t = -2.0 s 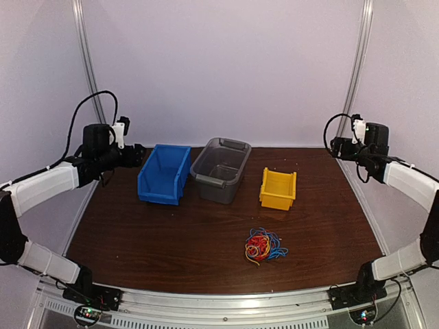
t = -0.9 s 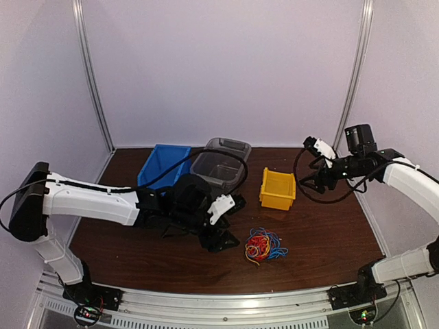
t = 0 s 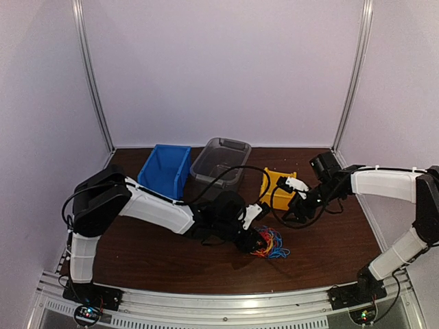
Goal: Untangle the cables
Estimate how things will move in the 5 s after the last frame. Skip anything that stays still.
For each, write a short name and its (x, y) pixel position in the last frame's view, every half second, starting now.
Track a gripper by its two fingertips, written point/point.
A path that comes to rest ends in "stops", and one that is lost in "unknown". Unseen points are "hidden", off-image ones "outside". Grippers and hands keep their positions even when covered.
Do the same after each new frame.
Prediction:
blue cable: (276, 247) (253, 246) (232, 246) (229, 247) (225, 247) (224, 247) (224, 247) (224, 247) (226, 243) (230, 205) (237, 183)
blue cable: (274, 244) (250, 242) (230, 241) (224, 242) (220, 240) stops
blue cable: (270, 244) (241, 242) (216, 242) (208, 247) (204, 250) (203, 251) (204, 252) stops
red cable: (263, 244) (234, 243) (209, 244) (203, 249) (197, 254) (195, 256) (197, 256) stops
yellow cable: (263, 247) (235, 246) (211, 246) (201, 253) (196, 258) (195, 261) (197, 261) stops
robot's left gripper: (259, 238)/(266, 246) (232, 244)/(234, 246) (202, 242)/(207, 246) (211, 223)/(225, 232) (216, 237)/(226, 244) (212, 240)/(221, 245) stops
robot's right gripper: (283, 219)/(289, 207) (282, 221)/(285, 210) (260, 234)/(260, 224) (246, 240)/(245, 228) (255, 242)/(253, 232) (241, 244)/(239, 234) (236, 243)/(235, 234) (236, 246)/(234, 239) (236, 232)/(236, 232) (245, 173)/(245, 173) (254, 160)/(254, 160)

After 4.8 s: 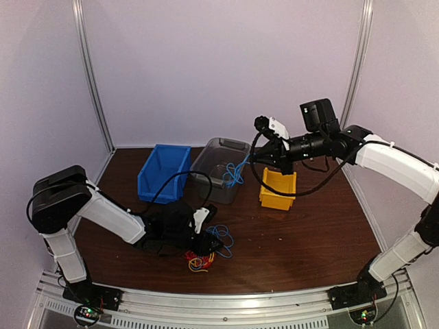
blue cable: (235, 173) (241, 203) (243, 214) (245, 214) (237, 205) (243, 199) (254, 195) (255, 192) (256, 192) (256, 190) (253, 179)
robot's left gripper: (214, 241)/(223, 246) (216, 214)/(226, 223) (231, 194)/(242, 203) (246, 198)/(247, 199) (234, 188)/(234, 188) (216, 200)/(225, 207) (243, 201)/(252, 211) (250, 199)/(255, 203) (252, 197)/(252, 197) (247, 188)/(247, 189) (247, 179)/(247, 179)
robot's right gripper: (253, 159)/(253, 159) (258, 188)/(258, 188) (254, 197)/(254, 197) (253, 197)/(253, 197) (250, 186)/(250, 186) (265, 179)/(265, 179) (266, 179)/(266, 179) (266, 180)/(266, 180) (267, 180)/(267, 180) (278, 164)/(282, 160) (266, 186)/(268, 178)

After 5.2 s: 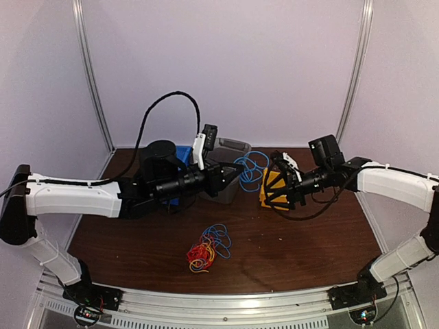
blue cable: (252, 170) (247, 167) (248, 165) (250, 188) (259, 190) (269, 153) (271, 162) stops
robot's left gripper: (242, 167)/(242, 167) (239, 164)/(239, 164) (239, 164)/(239, 164) (233, 166)/(234, 166) (196, 152)/(211, 155) (227, 178)/(248, 190) (250, 185)/(264, 197) (258, 183)/(262, 187) (261, 183)/(264, 185) (265, 183)/(267, 185) (266, 186)/(266, 186)
robot's right gripper: (265, 203)/(265, 191) (257, 197)/(254, 188) (255, 186)/(252, 183) (260, 180)/(260, 180) (275, 177)/(275, 177) (289, 129)/(289, 129) stops

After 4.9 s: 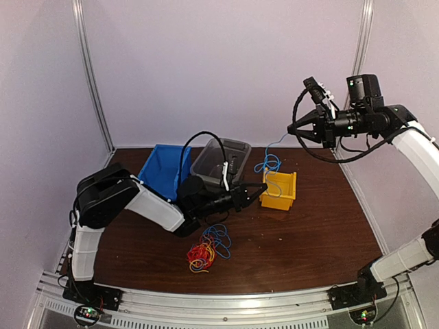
blue cable: (270, 166) (266, 160) (269, 157) (272, 154) (273, 155) (272, 152) (260, 148) (228, 128) (181, 95) (177, 113) (169, 137)
robot's left gripper: (266, 186)/(266, 186) (250, 198)/(250, 198) (257, 175)/(262, 176) (267, 176)/(269, 176) (262, 179)/(262, 179) (241, 189)/(241, 189) (219, 184)/(219, 184) (216, 119)/(216, 119) (165, 66)/(165, 66) (164, 94)/(164, 94) (157, 106)/(157, 106)
robot's right gripper: (288, 131)/(288, 131) (292, 122)/(292, 122) (296, 117)/(296, 117) (295, 118)/(295, 118) (299, 113)/(299, 113) (335, 74)/(335, 74) (358, 70)/(359, 70) (293, 103)/(293, 103) (236, 126)/(239, 122) (272, 151)/(275, 144) (280, 184)/(283, 175)

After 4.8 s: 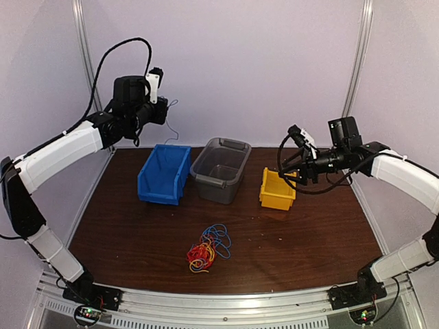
blue cable: (169, 129) (169, 154) (163, 162) (163, 171) (163, 176) stops
blue cable: (218, 239) (218, 239) (218, 239) (218, 239) (218, 239) (218, 239) (218, 239) (225, 216) (245, 148) (261, 114) (252, 178)
blue cable: (207, 249) (207, 249) (207, 249) (207, 249) (207, 249) (207, 249) (208, 248) (211, 247) (215, 247) stops
robot's left gripper: (160, 103)/(160, 103) (156, 129)/(156, 129) (148, 138)/(148, 138) (161, 157)/(164, 158) (149, 136)/(168, 137) (169, 204)/(182, 211) (183, 240)/(197, 249) (195, 243)/(206, 247) (197, 243)/(205, 246) (192, 239)/(206, 244) (189, 190)/(204, 199)
robot's right gripper: (279, 175)/(283, 165) (281, 187)/(285, 176) (282, 187)/(287, 177) (283, 189)/(287, 178) (270, 203)/(273, 192) (241, 234)/(241, 221) (221, 239)/(221, 228) (226, 224)/(226, 224) (260, 136)/(260, 136) (286, 92)/(286, 92) (268, 159)/(268, 159)

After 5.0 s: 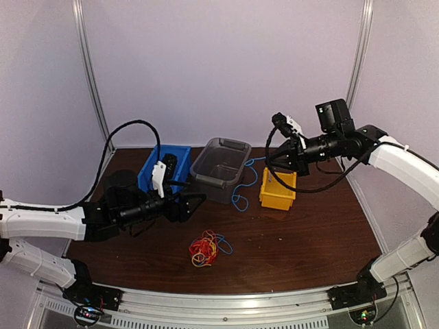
blue cable: (248, 182) (255, 184) (255, 175) (254, 166) (250, 150) (250, 155) (255, 159) (260, 162) (259, 159) (259, 152) (259, 145)
robot's left gripper: (190, 186)/(205, 196) (232, 187)/(245, 196) (244, 187)/(250, 191) (248, 199)/(248, 200) (243, 204)/(246, 207) (230, 198)/(239, 204) (239, 178)/(248, 184) (254, 183)/(260, 188) (263, 174)/(270, 180) (253, 185)/(253, 186) (224, 183)/(224, 183)
robot's right gripper: (266, 162)/(266, 162) (261, 165)/(261, 165) (260, 161)/(260, 161) (262, 141)/(262, 141) (271, 123)/(271, 123) (270, 125)/(270, 125) (269, 130)/(269, 130) (269, 130)/(269, 130) (267, 134)/(267, 134) (292, 95)/(292, 95) (308, 87)/(308, 87)

